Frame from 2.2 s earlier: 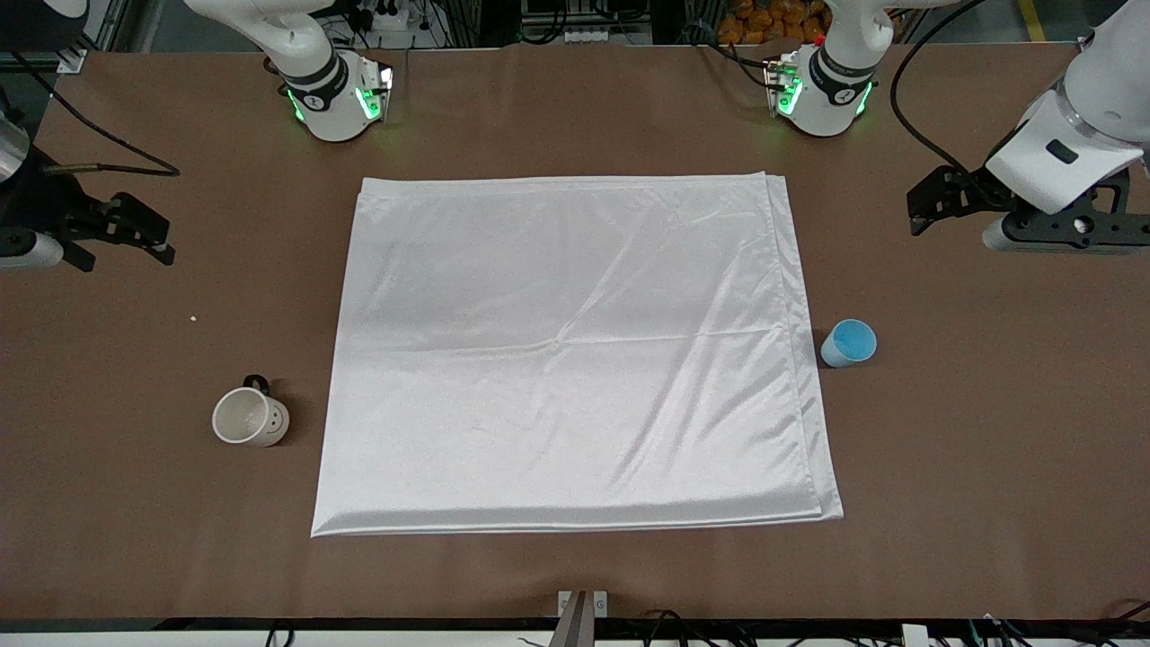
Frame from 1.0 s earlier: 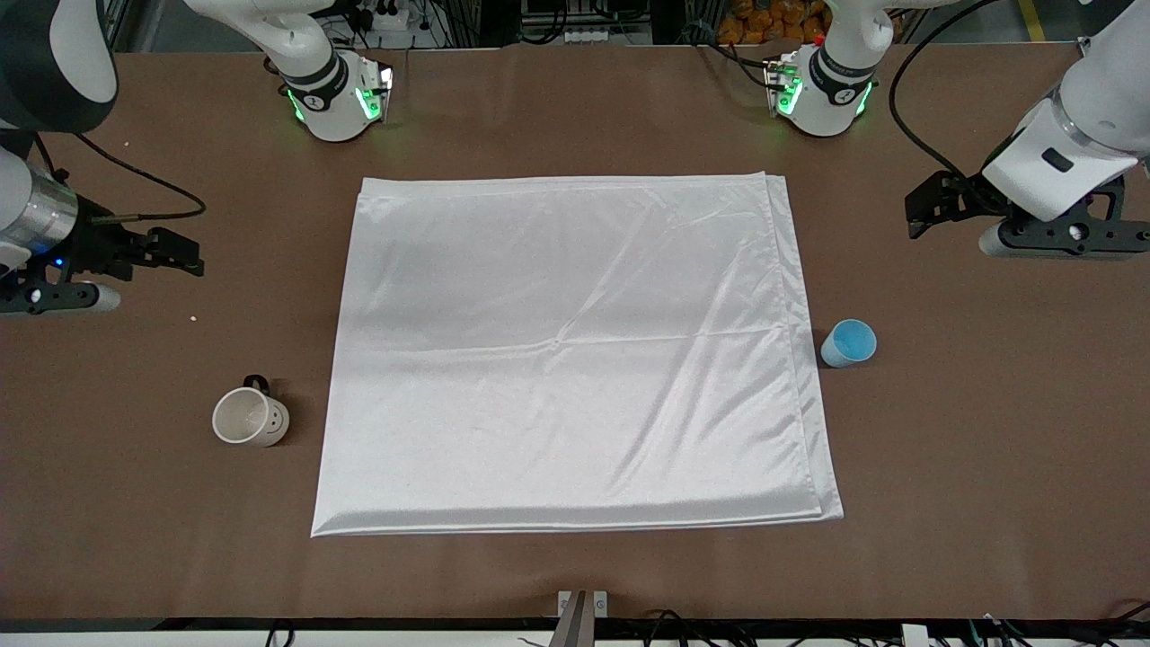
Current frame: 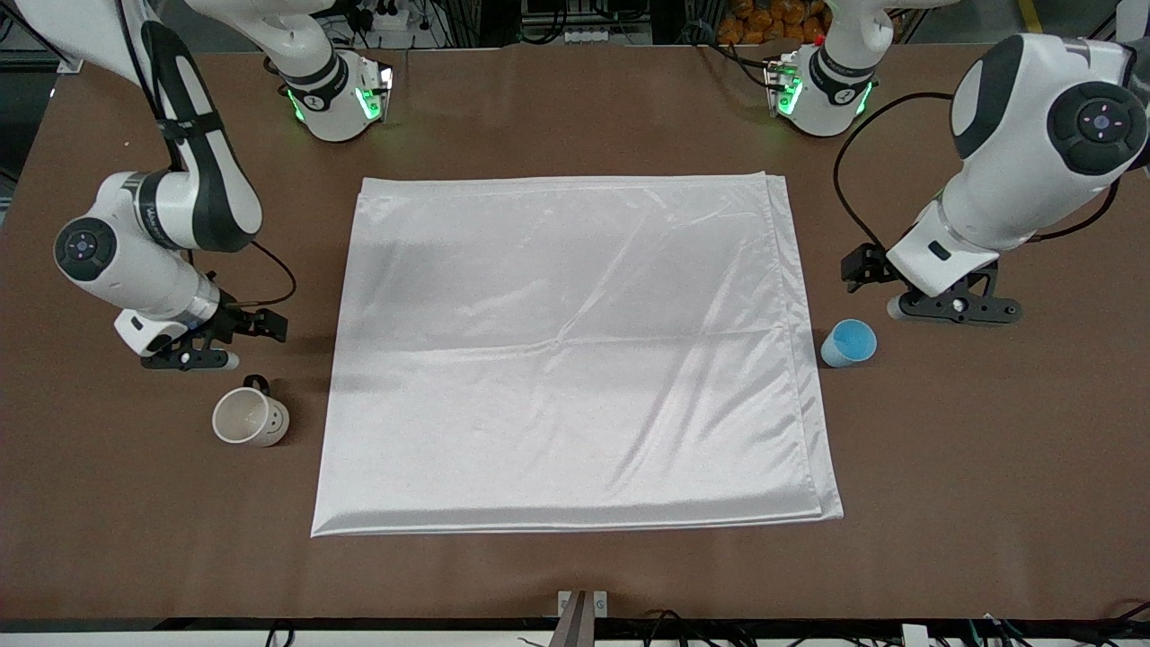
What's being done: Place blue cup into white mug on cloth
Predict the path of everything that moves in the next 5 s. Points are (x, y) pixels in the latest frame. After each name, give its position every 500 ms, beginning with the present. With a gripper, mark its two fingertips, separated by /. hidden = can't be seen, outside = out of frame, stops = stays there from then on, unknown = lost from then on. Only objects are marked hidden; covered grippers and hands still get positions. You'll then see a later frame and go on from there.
white mug: (252, 415) (252, 415) (252, 415) (253, 416) (262, 426) (307, 436) (420, 405) (537, 361) (601, 339) (622, 338) (618, 338)
blue cup: (848, 343) (848, 343) (848, 343) (847, 344) (844, 345) (843, 345) (846, 349) (866, 351) (904, 340) (940, 298) (938, 286)
robot's left gripper: (852, 288)/(917, 292) (825, 306)/(883, 311) (811, 308)/(864, 314) (809, 329)/(859, 335) (806, 340)/(855, 347) (820, 346)/(841, 350) (829, 349)/(831, 349) (841, 357)/(844, 357) (883, 341)/(886, 341) (914, 295)/(917, 295) (907, 278)/(910, 279)
robot's right gripper: (230, 338)/(280, 337) (236, 356)/(283, 356) (240, 370)/(285, 370) (249, 380)/(274, 380) (257, 391)/(266, 391) (295, 400)/(305, 399) (413, 369)/(424, 367) (539, 315)/(549, 313) (587, 303)/(597, 300) (605, 304)/(614, 301) (596, 307)/(631, 299)

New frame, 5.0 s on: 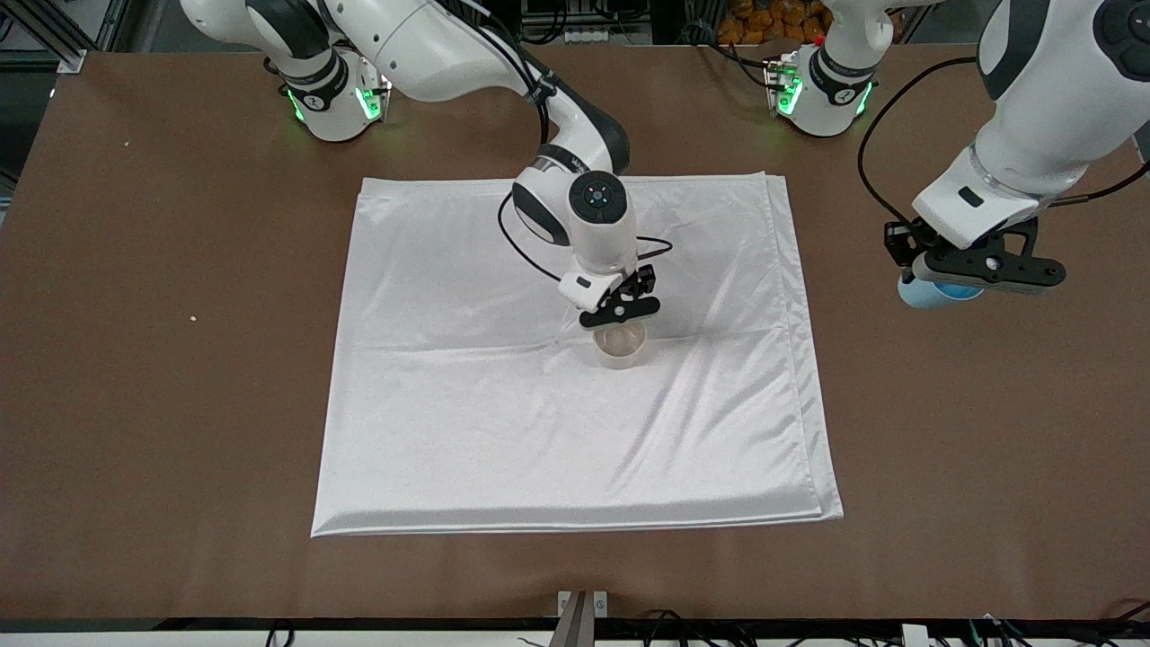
blue cup: (938, 286) (881, 284) (823, 283) (756, 285) (679, 294) (632, 316) (623, 332) stops
robot's left gripper: (907, 278)/(910, 279) (890, 277)/(894, 278) (829, 274)/(833, 274) (726, 273)/(729, 274) (643, 287)/(645, 288) (610, 309)/(613, 310) (605, 326)/(608, 327) (593, 326)/(608, 334) (595, 318)/(644, 341) (664, 275)/(729, 290) (768, 212)/(842, 217)
robot's right gripper: (596, 307)/(631, 299) (556, 285)/(611, 277) (462, 260)/(527, 257) (332, 262)/(405, 260) (215, 262)/(290, 264) (146, 287)/(221, 289) (134, 294)/(205, 296) (141, 296)/(211, 296) (143, 299)/(212, 300) (126, 305)/(194, 305) (92, 295)/(165, 294)

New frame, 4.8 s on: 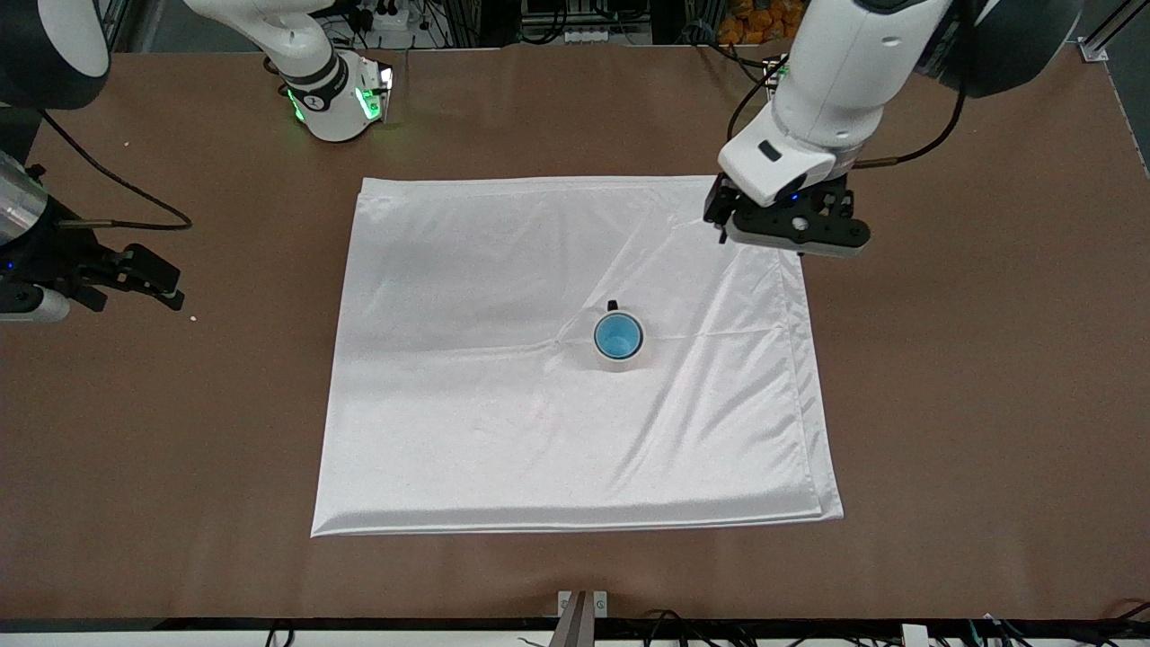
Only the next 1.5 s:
robot's left gripper: (724, 239)/(795, 249) (816, 194)/(891, 199) (867, 197)/(943, 202) (895, 206)/(970, 207)
robot's right gripper: (107, 305)/(178, 304) (93, 282)/(166, 281) (110, 265)/(183, 262) (89, 261)/(163, 260)

